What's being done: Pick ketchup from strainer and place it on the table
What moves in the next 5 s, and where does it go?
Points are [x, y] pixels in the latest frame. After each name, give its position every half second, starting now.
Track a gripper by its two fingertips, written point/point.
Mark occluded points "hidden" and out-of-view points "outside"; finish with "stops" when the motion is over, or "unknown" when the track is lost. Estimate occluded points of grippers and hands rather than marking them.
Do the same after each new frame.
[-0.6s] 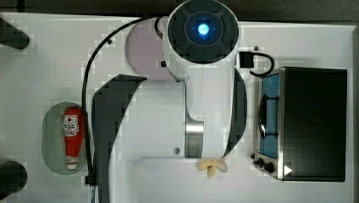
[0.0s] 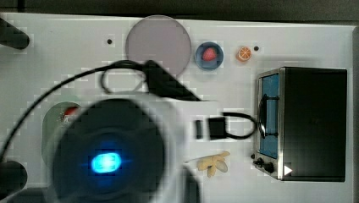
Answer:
red ketchup bottle: [73, 136] [73, 136] [73, 136] [73, 136] [73, 136] [74, 136] [75, 134] [77, 129] [65, 119] [75, 107] [110, 104]
green oval strainer: [67, 138] [67, 138] [67, 138] [67, 138] [67, 138] [68, 138] [69, 136] [71, 131] stops
gripper: [180, 138]/[145, 109] [118, 132]/[84, 116] [73, 139]/[39, 133] [59, 137]/[27, 136] [76, 138]/[48, 137] [80, 141]/[54, 140] [87, 139]/[68, 138] [83, 133]/[67, 132] [71, 130]/[52, 128] [71, 118]/[49, 115] [141, 91]/[120, 86]

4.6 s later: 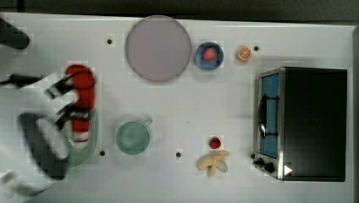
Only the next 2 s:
red ketchup bottle: [81, 104] [121, 104] [162, 104] [203, 103] [193, 111]
gripper: [85, 112]/[63, 109] [168, 88]/[148, 82] [229, 107]/[212, 98] [217, 116]/[200, 109] [202, 123]/[183, 117]

